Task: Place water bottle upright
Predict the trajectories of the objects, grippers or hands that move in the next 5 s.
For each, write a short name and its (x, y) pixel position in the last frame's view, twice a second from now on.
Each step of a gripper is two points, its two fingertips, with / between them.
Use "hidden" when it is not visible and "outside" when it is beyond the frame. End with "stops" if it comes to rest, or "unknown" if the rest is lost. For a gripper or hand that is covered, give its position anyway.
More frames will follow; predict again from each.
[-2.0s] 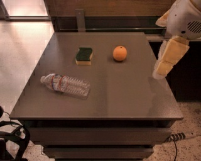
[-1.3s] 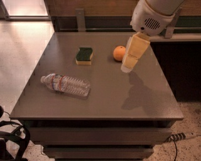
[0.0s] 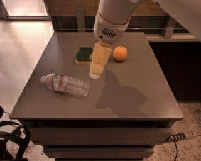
robot gripper with yellow fingers: (94, 77)/(98, 30) (82, 82)/(85, 36) (73, 86)/(76, 43) (66, 90)/(70, 49) (62, 94)/(66, 55) (58, 97)/(64, 59) (58, 100)/(64, 63) (58, 101)/(64, 67) (61, 95)/(64, 73) (62, 92)/(64, 77) (62, 92)/(64, 78)

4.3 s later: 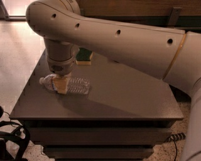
clear plastic water bottle: (66, 84) (65, 85) (64, 80) (62, 72) (61, 64) (62, 54) (65, 45) (62, 47) (59, 51) (57, 55) (57, 61)
robot gripper with yellow fingers: (62, 92)/(64, 77) (62, 92)/(64, 78) (62, 88)/(64, 73) (62, 81)/(64, 67) (61, 74)/(63, 58) (61, 64)/(63, 48) (61, 55)/(63, 38) (58, 58)/(62, 39) (55, 61)/(60, 43) (52, 66)/(58, 48) (52, 70)/(59, 53)

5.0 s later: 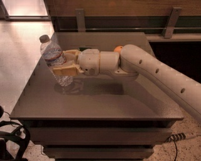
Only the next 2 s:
clear plastic water bottle: (57, 61) (58, 65) (59, 67) stops
robot gripper with yellow fingers: (52, 70)/(59, 53) (53, 74)/(60, 58) (54, 75)/(61, 60) stops

